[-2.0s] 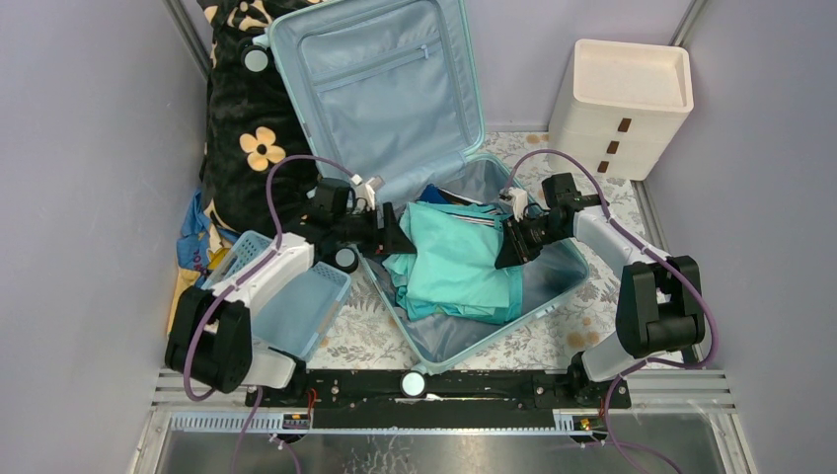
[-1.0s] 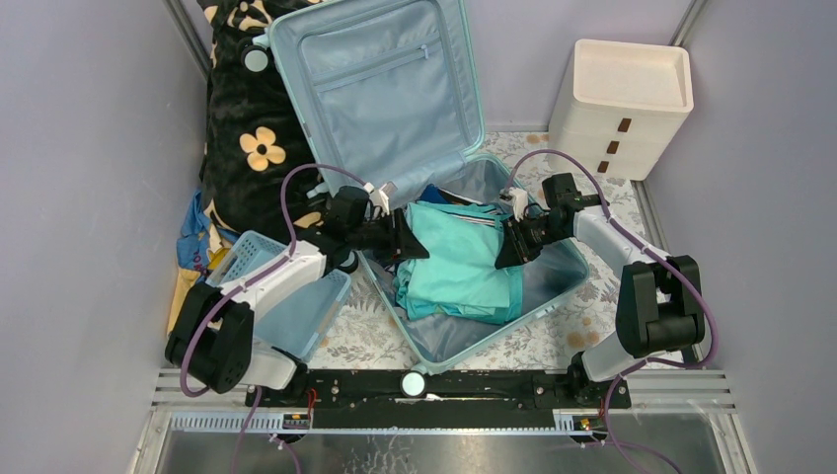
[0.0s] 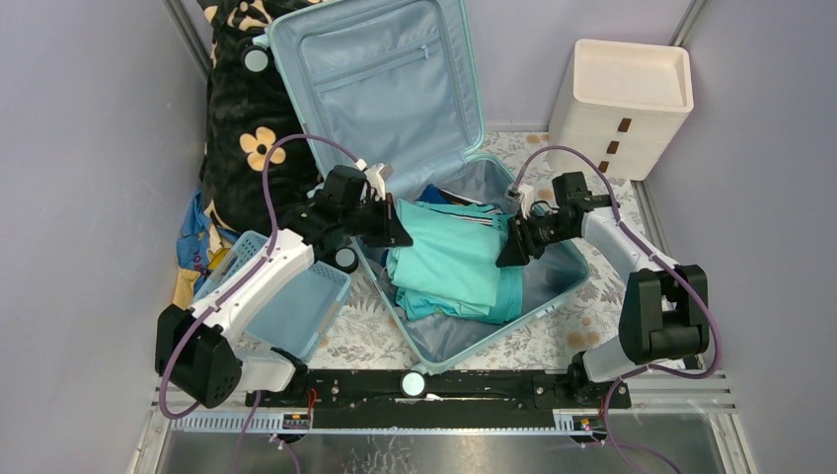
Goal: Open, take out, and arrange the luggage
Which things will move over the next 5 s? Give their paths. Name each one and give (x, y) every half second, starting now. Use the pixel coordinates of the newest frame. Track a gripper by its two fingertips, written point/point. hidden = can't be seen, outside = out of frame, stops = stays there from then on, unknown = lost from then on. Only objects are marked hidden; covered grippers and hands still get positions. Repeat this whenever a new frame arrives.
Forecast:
mint green folded cloth: (445, 255) (422, 253) (374, 251) (333, 257) (309, 264) (292, 273) (285, 275) (278, 272) (276, 275) stops
robot's left gripper: (411, 241)/(411, 241) (393, 237)/(393, 237) (338, 242)/(338, 242) (292, 253)/(292, 253) (265, 264)/(265, 264) (247, 269)/(247, 269) (243, 285)/(243, 285) (231, 281)/(233, 279) (228, 262)/(245, 237) (312, 285)/(331, 268) (311, 282)/(327, 269)

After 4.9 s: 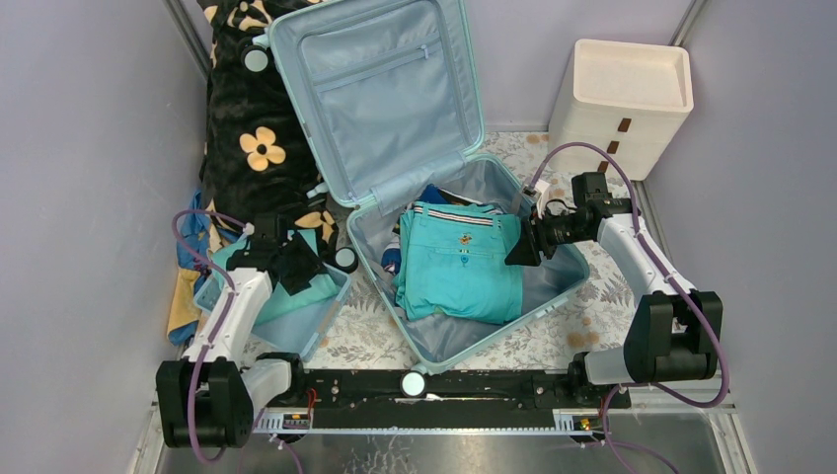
mint green folded cloth: (272, 276) (271, 275) (271, 277) (275, 283) (276, 290) (279, 295) (279, 295) (281, 295) stops
robot's left gripper: (311, 283)/(326, 270) (315, 287)/(330, 275) (319, 287)/(323, 285) (329, 291)/(329, 291) (321, 308)/(321, 308) (309, 325)/(316, 322) (301, 276)/(317, 269) (314, 294)/(314, 294) (314, 268)/(317, 265) (304, 287)/(304, 287) (321, 298)/(321, 298)

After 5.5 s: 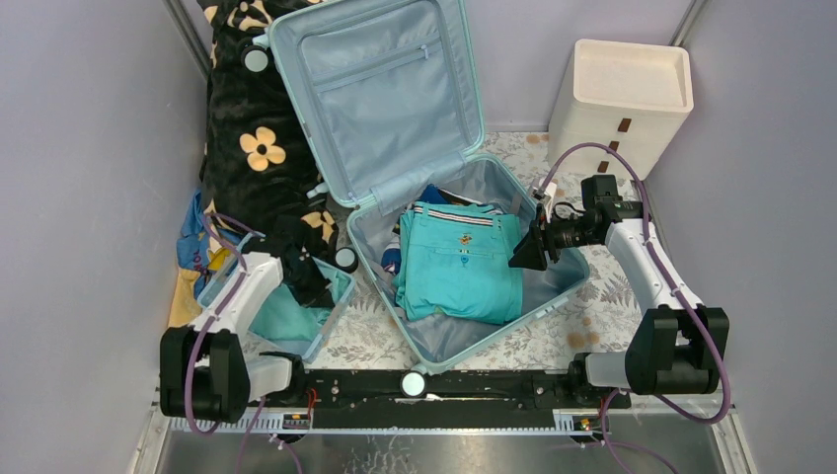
robot's left gripper: (333, 304)/(334, 304) (335, 234)/(359, 222) (384, 227)/(408, 222) (400, 247)/(424, 242) (416, 255)/(427, 252) (421, 253)/(431, 250) (428, 242)/(434, 241) (425, 246)/(438, 240) (425, 244)/(434, 236) (416, 240)/(437, 226) (400, 241)/(424, 227)
robot's right gripper: (509, 263)/(514, 251) (505, 262)/(509, 244) (490, 260)/(490, 260) (492, 258)/(493, 258) (493, 258)/(493, 258) (493, 258)/(494, 258) (492, 261)/(495, 257) (477, 291)/(475, 257) (451, 308)/(451, 272) (454, 279)/(454, 278) (471, 268)/(471, 268)

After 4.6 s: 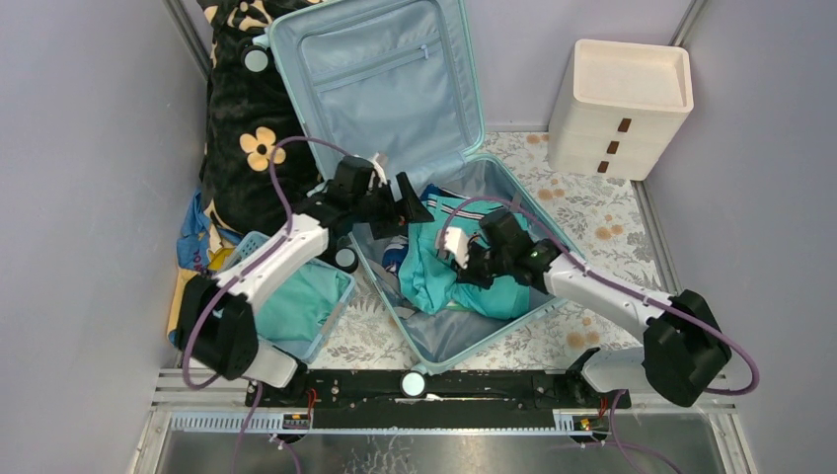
teal garment with striped trim: (466, 258) (471, 255) (473, 254) (466, 258) (426, 263) (365, 270) (327, 282) (306, 296) (285, 310) (282, 306) (281, 301)
robot's left gripper: (407, 230)/(432, 217) (400, 256)/(423, 239) (426, 254)/(443, 232) (450, 241)/(450, 241) (413, 243)/(414, 243) (361, 245)/(361, 245) (309, 256)/(309, 256) (289, 263)/(289, 263) (262, 275)/(262, 275) (253, 269)/(253, 269) (243, 254)/(260, 273)
robot's right gripper: (459, 277)/(459, 276) (473, 268)/(473, 267) (473, 268)/(473, 267) (474, 282)/(475, 268) (485, 282)/(485, 252) (487, 284)/(487, 255) (488, 283)/(490, 255) (489, 282)/(490, 255) (488, 283)/(488, 256) (488, 287)/(487, 260) (488, 290)/(485, 262)

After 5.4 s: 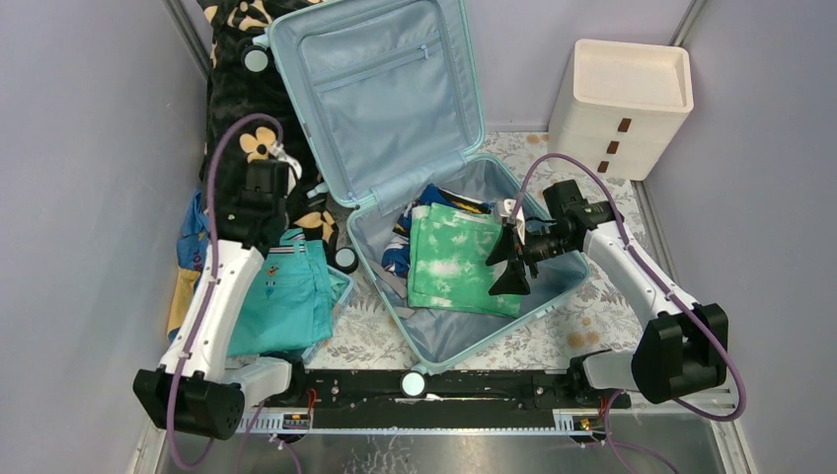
robot's left gripper: (220, 209)/(257, 226) (287, 238)/(299, 236) (293, 274)/(323, 260) (311, 275)/(313, 274) (322, 284)/(322, 284) (292, 262)/(304, 253) (232, 295)/(235, 284) (247, 314)/(248, 304) (248, 278)/(253, 259) (292, 295)/(292, 295) (305, 325)/(305, 325)

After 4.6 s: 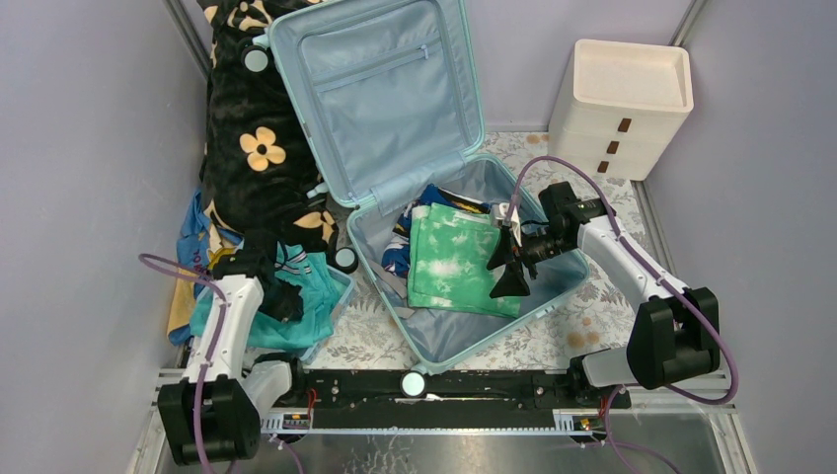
green tie-dye cloth: (464, 261) (464, 261) (464, 261) (464, 261) (465, 261) (467, 261) (468, 261) (458, 256) (416, 252) (365, 249) (349, 251)
robot's left gripper: (300, 315)/(300, 315) (299, 311)/(304, 302) (318, 245)/(334, 218) (398, 227)/(422, 223) (411, 240)/(433, 238) (424, 246)/(434, 245) (435, 246)/(436, 246) (429, 235)/(430, 235) (395, 227)/(396, 227) (334, 228)/(335, 227) (310, 231)/(311, 231)
robot's right gripper: (490, 294)/(487, 268) (491, 294)/(488, 267) (498, 258)/(509, 238) (507, 247)/(512, 245) (513, 251)/(515, 250) (514, 251)/(517, 250) (514, 251)/(517, 250) (510, 251)/(526, 242) (511, 247)/(528, 235) (511, 246)/(529, 234) (504, 251)/(518, 238)

